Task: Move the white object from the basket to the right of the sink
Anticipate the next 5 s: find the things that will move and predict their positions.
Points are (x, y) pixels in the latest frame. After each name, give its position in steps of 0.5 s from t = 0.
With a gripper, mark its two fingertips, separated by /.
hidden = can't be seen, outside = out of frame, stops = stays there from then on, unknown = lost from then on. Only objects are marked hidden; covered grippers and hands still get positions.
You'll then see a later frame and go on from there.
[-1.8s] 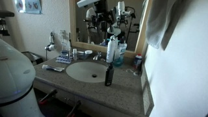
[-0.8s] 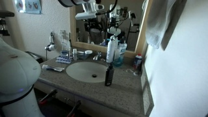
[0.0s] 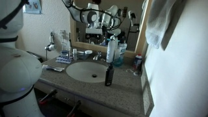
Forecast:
small white case: (88, 52) (88, 52) (88, 52) (88, 52) (88, 52) (89, 52) (89, 52) (90, 51) (92, 50) (91, 46) (90, 43)
gripper: (97, 43)/(89, 43) (93, 42)/(85, 42) (90, 45)/(83, 45) (91, 47)/(84, 48) (92, 49)/(85, 51) (92, 50)/(85, 52) (91, 51)/(85, 53) (91, 51)/(86, 53) (93, 50)/(88, 51) (94, 47)/(88, 48) (93, 44)/(87, 44)

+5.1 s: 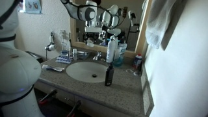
small white case: (90, 43) (98, 47) (105, 52) (113, 56) (118, 59) (121, 64) (123, 68) (123, 72) (123, 74) stops
gray towel: (159, 21) (159, 21) (159, 21) (159, 21) (159, 21) (161, 22) (161, 22) (160, 22) (159, 21) (156, 17) (145, 11)
gripper: (94, 44)/(87, 44) (98, 49)/(90, 48) (107, 54)/(98, 54) (118, 57)/(109, 57) (124, 59)/(114, 59) (127, 63)/(118, 63) (128, 69)/(119, 69) (127, 74)/(119, 73) (130, 72)/(120, 71) (127, 61)/(117, 60) (113, 40)/(104, 40)

